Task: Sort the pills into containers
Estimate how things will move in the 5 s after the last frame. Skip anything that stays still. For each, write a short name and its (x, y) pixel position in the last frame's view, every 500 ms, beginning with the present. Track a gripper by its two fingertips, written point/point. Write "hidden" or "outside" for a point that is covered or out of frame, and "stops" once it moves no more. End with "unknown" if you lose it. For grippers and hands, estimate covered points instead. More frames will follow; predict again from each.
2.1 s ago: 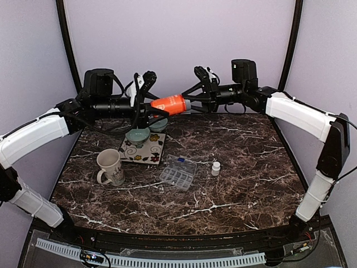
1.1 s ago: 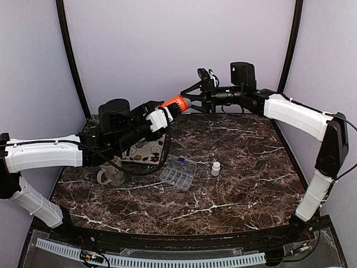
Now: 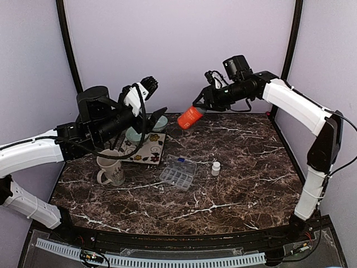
orange pill bottle with grey cap: (191, 116) (217, 130) (226, 136) (228, 139) (229, 141) (229, 141) (229, 141) (229, 141) hidden hidden hidden
robot's left gripper: (149, 89)/(166, 108) (147, 98)/(165, 115) (147, 102)/(165, 118) (146, 101)/(164, 117) (145, 101)/(164, 117) (144, 100)/(163, 115) (143, 101)/(162, 115) (142, 103)/(162, 116) stops
robot's right gripper: (195, 105)/(203, 107) (220, 123)/(229, 122) (226, 131)/(235, 129) (226, 133)/(235, 131) (225, 134)/(236, 132) (224, 135)/(237, 132) (226, 128)/(241, 125) (214, 131)/(228, 126) (211, 154)/(223, 150) (209, 165)/(220, 161) (212, 166)/(222, 163)

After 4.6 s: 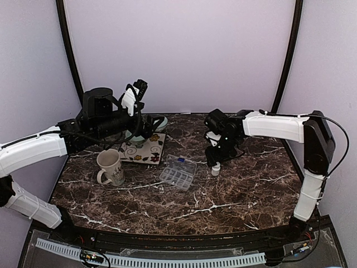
small white pill bottle: (216, 169) (216, 169) (216, 169) (216, 169) (216, 169) (216, 169) (216, 169) (216, 168) (212, 155) (205, 134) (192, 113)
white bottle cap: (216, 165) hidden hidden (216, 165) (216, 165) (216, 165) (216, 165) (216, 163) (214, 151) (208, 130) (196, 110)
robot's left gripper: (144, 104)/(164, 117) (144, 104)/(163, 117) (144, 105)/(163, 118) (145, 105)/(164, 118) (145, 106)/(164, 119) (145, 106)/(164, 119) (145, 106)/(164, 119) (146, 106)/(164, 119) (153, 106)/(170, 117) (154, 108)/(169, 115) (156, 110)/(166, 113)
robot's right gripper: (210, 165)/(220, 161) (213, 167)/(222, 163) (214, 168)/(221, 166) (212, 167)/(220, 164) (213, 166)/(220, 163) (213, 166)/(221, 163) (214, 167)/(220, 165) (215, 167)/(220, 165) (211, 151)/(216, 150) (207, 130)/(212, 130) (194, 110)/(198, 111)

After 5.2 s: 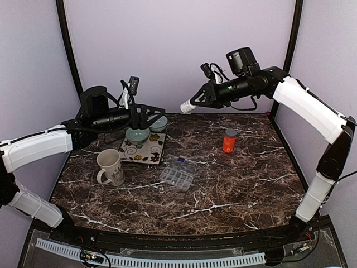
small white pill bottle: (188, 107) (182, 98) (182, 107) (179, 103) (177, 103) (173, 103) (171, 103) (171, 104) (171, 105) (171, 103) (172, 101)
white bottle cap: (193, 104) (187, 97) (188, 106) (186, 102) (184, 101) (180, 101) (178, 101) (178, 103) (178, 104) (179, 102) (179, 99)
robot's left gripper: (155, 109)/(165, 111) (152, 106)/(162, 106) (158, 103)/(163, 101) (165, 105)/(165, 102) (166, 107)/(165, 103) (168, 107)/(167, 103) (171, 105)/(169, 102) (172, 107)/(170, 104) (172, 107)/(171, 105) (174, 106)/(173, 104) (174, 104)/(172, 102)
robot's right gripper: (192, 102)/(196, 103) (187, 94)/(190, 96) (187, 102)/(190, 104) (185, 100)/(187, 102) (182, 100)/(184, 103) (178, 100)/(180, 103) (177, 99)/(178, 102) (176, 101)/(178, 104) (176, 102)/(177, 105) (177, 102)/(179, 104) (177, 101)/(179, 102)

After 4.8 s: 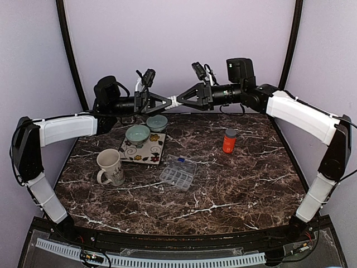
small white pill bottle: (172, 102) (172, 99) (172, 96) (174, 95) (173, 93) (172, 95) (173, 98) (175, 99) (176, 100) (177, 98) (177, 95)
white bottle cap: (179, 100) (179, 97) (179, 93) (181, 93) (180, 91) (179, 93) (180, 97) (182, 98) (183, 99) (184, 97) (184, 94)
robot's left gripper: (174, 104)/(173, 102) (174, 102)/(172, 99) (175, 98)/(171, 93) (175, 95)/(171, 92) (173, 96)/(172, 95) (170, 96)/(171, 96) (172, 100)/(173, 100) (174, 102)/(174, 103) (175, 101)/(175, 102) (176, 101)/(176, 102) (176, 98)/(176, 98)
robot's right gripper: (177, 100)/(179, 102) (178, 100)/(179, 99) (178, 95)/(179, 94) (177, 105)/(181, 100) (190, 98)/(193, 99) (185, 94)/(188, 102) (183, 92)/(185, 100) (182, 92)/(183, 98) (181, 93)/(183, 99) (181, 96)/(182, 99) (182, 94)/(182, 96)

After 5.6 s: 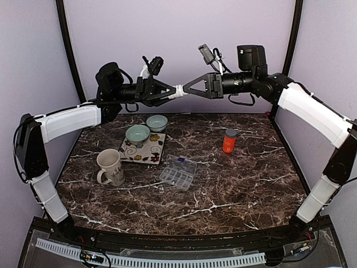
small white pill bottle: (177, 92) (178, 93) (179, 94) (178, 93) (178, 93) (180, 92) (181, 92) (183, 87) (184, 85) stops
white bottle cap: (185, 90) (185, 92) (186, 93) (185, 92) (186, 91) (187, 91) (188, 91) (191, 86) (192, 83) stops
robot's left gripper: (179, 94)/(176, 91) (179, 95)/(177, 93) (178, 95)/(177, 94) (176, 94)/(176, 94) (177, 93)/(177, 94) (179, 92)/(180, 94) (180, 93)/(181, 94) (184, 86)/(182, 85) stops
robot's right gripper: (183, 89)/(184, 88) (181, 91)/(184, 89) (188, 89)/(191, 90) (189, 85)/(193, 94) (187, 87)/(191, 96) (185, 88)/(188, 96) (186, 90)/(187, 93) (191, 83)/(192, 84) (192, 84)/(193, 83) (191, 89)/(194, 85) (197, 93)/(200, 90)

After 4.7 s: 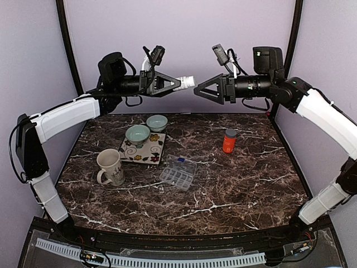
small white pill bottle: (184, 83) (184, 86) (184, 91) (187, 95) (189, 95) (188, 94) (188, 91) (189, 87) (186, 90) (182, 102) (177, 113)
white bottle cap: (191, 82) (191, 84) (191, 90) (194, 94) (196, 94) (195, 93) (196, 90) (197, 86) (199, 85) (203, 88) (207, 91)
robot's left gripper: (183, 84)/(181, 83) (182, 86)/(182, 86) (183, 92)/(183, 93) (184, 94)/(185, 96) (186, 95)/(187, 97) (186, 94)/(187, 96) (186, 92)/(186, 93) (188, 86)/(187, 85) (187, 85)/(185, 83) (184, 87)/(183, 86) (174, 109)/(174, 108)
robot's right gripper: (194, 91)/(198, 87) (199, 84)/(202, 89) (193, 84)/(196, 95) (192, 85)/(194, 95) (192, 87)/(193, 93) (192, 87)/(193, 94) (192, 86)/(193, 90) (195, 80)/(196, 81) (198, 79)/(199, 79) (200, 81)/(201, 80) (204, 83)/(206, 83)

